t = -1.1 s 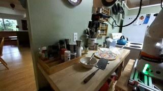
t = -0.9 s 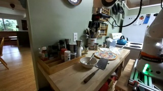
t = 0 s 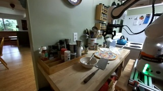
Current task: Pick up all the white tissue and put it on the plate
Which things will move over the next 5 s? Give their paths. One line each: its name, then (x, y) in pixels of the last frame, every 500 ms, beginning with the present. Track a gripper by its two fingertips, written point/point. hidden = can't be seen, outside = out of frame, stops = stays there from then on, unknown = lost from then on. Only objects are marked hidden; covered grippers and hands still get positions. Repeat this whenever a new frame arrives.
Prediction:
white tissue: (111, 51) (111, 51) (111, 51) (111, 51) (110, 50) (108, 50) (108, 50) (108, 49) (109, 45) (109, 44) (107, 46)
gripper: (112, 39)/(105, 40) (114, 42)/(107, 41) (115, 48)/(108, 47) (113, 51)/(107, 50) (112, 50)/(106, 49) (110, 51)/(104, 50) (109, 51)/(105, 51) (107, 50)/(107, 50) (108, 45)/(108, 45) (107, 45)/(107, 45) (105, 46)/(105, 46)

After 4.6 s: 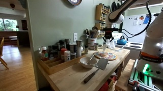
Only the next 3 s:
white tissue: (109, 44) (107, 47) (106, 52) (106, 53) stops
gripper: (108, 45)/(107, 45) (105, 47)/(105, 47) (105, 52)/(105, 52) (106, 55)/(104, 55) (107, 51)/(100, 50) (110, 45)/(102, 44) (115, 36)/(109, 35)

